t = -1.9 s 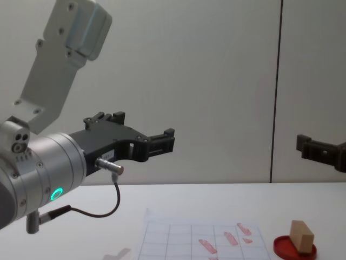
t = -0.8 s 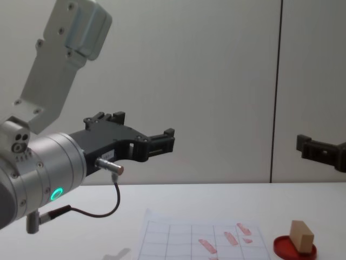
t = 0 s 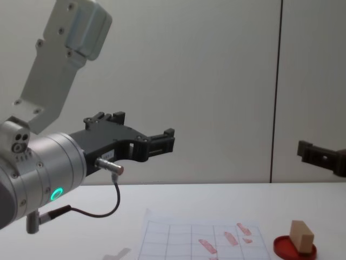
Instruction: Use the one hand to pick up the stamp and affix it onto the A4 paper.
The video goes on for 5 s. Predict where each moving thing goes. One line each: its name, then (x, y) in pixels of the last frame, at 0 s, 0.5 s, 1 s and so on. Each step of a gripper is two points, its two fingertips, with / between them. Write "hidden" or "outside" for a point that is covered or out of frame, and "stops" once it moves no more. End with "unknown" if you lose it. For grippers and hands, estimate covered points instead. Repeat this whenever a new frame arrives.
robot's right gripper: (299, 146)/outside (299, 167)/(344, 173) (291, 183)/(335, 188) (281, 199)/(324, 203) (273, 210)/(316, 214) (273, 222)/(316, 225) (275, 225)/(318, 229) (284, 227)/(309, 229) (292, 227)/(302, 228) stops

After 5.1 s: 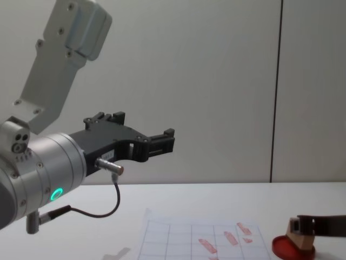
wooden stamp: (301, 234) (296, 212) (279, 190) (252, 183) (228, 188) (214, 198) (205, 204) (201, 209) (199, 214) (198, 220) (197, 225)
robot's right gripper: (291, 225)/(301, 225) (288, 202)/(297, 202) (272, 180)/(281, 179) (245, 176)/(252, 174) (219, 184)/(225, 181) (205, 195)/(210, 191) (196, 201)/(202, 196) (192, 205)/(197, 201) (190, 211)/(195, 208) (190, 220)/(196, 216) (189, 224)/(194, 220)

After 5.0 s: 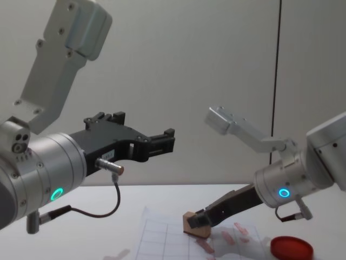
wooden stamp: (197, 225) (195, 224) (193, 223) (201, 211) (210, 196) (220, 188) (231, 181) (224, 190) (220, 195) (216, 199) (211, 206)
robot's right gripper: (189, 224)/(194, 220) (187, 225)/(193, 220) (186, 221)/(191, 216) (187, 218)/(193, 214) (201, 193)/(207, 188) (221, 176)/(227, 172) (223, 176)/(230, 173) (216, 183)/(223, 181) (212, 190)/(219, 188) (207, 193)/(214, 190) (203, 202)/(210, 199)

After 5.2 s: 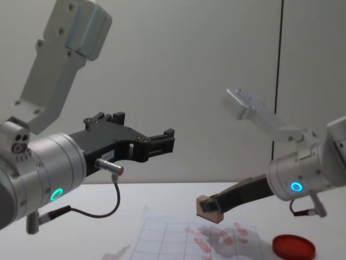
wooden stamp: (210, 209) (200, 215) (195, 221) (194, 224) (194, 224) (197, 221) (203, 205) (215, 188) (236, 189) (249, 193) (261, 202)
robot's right gripper: (201, 206)/(207, 202) (190, 211)/(197, 207) (186, 219)/(193, 215) (186, 221)/(192, 217) (186, 222)/(192, 218) (187, 220)/(193, 216) (194, 201)/(200, 197) (206, 181)/(213, 176) (227, 183)/(235, 179) (241, 187)/(250, 184) (253, 192)/(262, 191)

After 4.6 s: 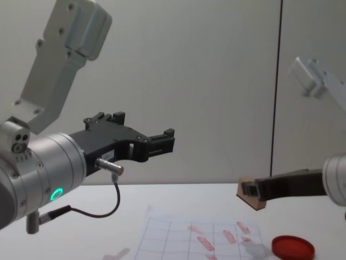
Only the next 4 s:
wooden stamp: (251, 193) (264, 204) (280, 215) (300, 220) (310, 220) (304, 223) (299, 233) (297, 237) (297, 237)
robot's right gripper: (244, 187)/(252, 185) (256, 195)/(265, 194) (270, 208)/(280, 208) (295, 213)/(305, 212) (301, 212)/(311, 211) (295, 216)/(304, 215) (287, 220)/(297, 219) (274, 223)/(303, 219) (265, 212)/(303, 203)

